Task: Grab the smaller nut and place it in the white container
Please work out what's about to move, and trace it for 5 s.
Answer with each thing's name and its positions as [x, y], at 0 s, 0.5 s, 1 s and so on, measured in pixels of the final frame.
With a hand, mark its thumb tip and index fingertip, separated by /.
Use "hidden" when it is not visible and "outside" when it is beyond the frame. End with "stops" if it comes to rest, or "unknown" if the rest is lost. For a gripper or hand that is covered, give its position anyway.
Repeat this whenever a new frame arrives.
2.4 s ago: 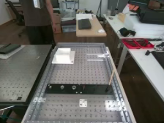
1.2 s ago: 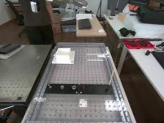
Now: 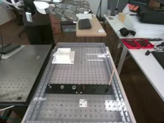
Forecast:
white and grey robot hand: [70, 13]/[89, 4] [61, 29]/[78, 21] [51, 45]/[67, 38] [48, 59]/[60, 53] [47, 70]/[55, 62] [46, 76]/[53, 69] [46, 80]/[52, 75] [47, 83]/[53, 80] [47, 85]/[53, 82] [47, 87]/[52, 85] [47, 87]/[52, 86]
human hand in dark glove on the left: outside outside outside [26, 10]/[29, 12] [27, 15]/[30, 17] [27, 18]/[31, 21] [28, 20]/[31, 24] [27, 21]/[30, 25] [27, 22]/[30, 25] [27, 23]/[30, 26] [27, 24]/[31, 27]
bare human hand on the right: outside outside [38, 23]/[40, 26] [37, 32]/[41, 35] stops

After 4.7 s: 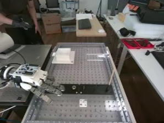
white and grey robot hand: [47, 87]/[52, 86] [48, 88]/[52, 86] [48, 88]/[52, 87] [48, 88]/[52, 87] [49, 88]/[52, 87] [49, 88]/[52, 87] [49, 88]/[52, 87] [49, 88]/[52, 87] [51, 86]/[53, 85] [51, 82]/[54, 81] [52, 78]/[55, 77]
human hand in dark glove on the left: [27, 24]/[30, 27] [27, 24]/[31, 27] [28, 24]/[31, 28] [28, 25]/[32, 28] [28, 25]/[32, 29] [28, 25]/[32, 29] [28, 25]/[32, 29] [29, 25]/[33, 28] [30, 24]/[33, 27] [30, 22]/[33, 25] [30, 20]/[33, 23]

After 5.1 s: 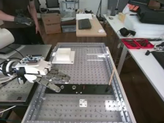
white and grey robot hand: [52, 77]/[55, 76] [56, 67]/[59, 66] [60, 57]/[62, 56] [62, 50]/[65, 49] [62, 49]/[66, 48] [64, 47]/[70, 46] [66, 44]/[75, 40] [67, 40]/[78, 33] [69, 35]/[81, 27] [70, 31]/[84, 21] [72, 33]/[86, 24]
human hand in dark glove on the left: [30, 20]/[33, 22] [34, 16]/[37, 19] [38, 13]/[41, 15] [40, 11]/[44, 13] [41, 12]/[45, 13] [40, 9]/[45, 11] [40, 6]/[44, 8] outside outside outside outside
bare human hand on the right: [36, 33]/[41, 35] [37, 33]/[41, 35] [37, 33]/[41, 35] [37, 33]/[41, 35] [38, 33]/[42, 35] [41, 31]/[44, 33] [49, 26]/[52, 28] [59, 21]/[62, 23] [69, 15]/[73, 17] outside outside

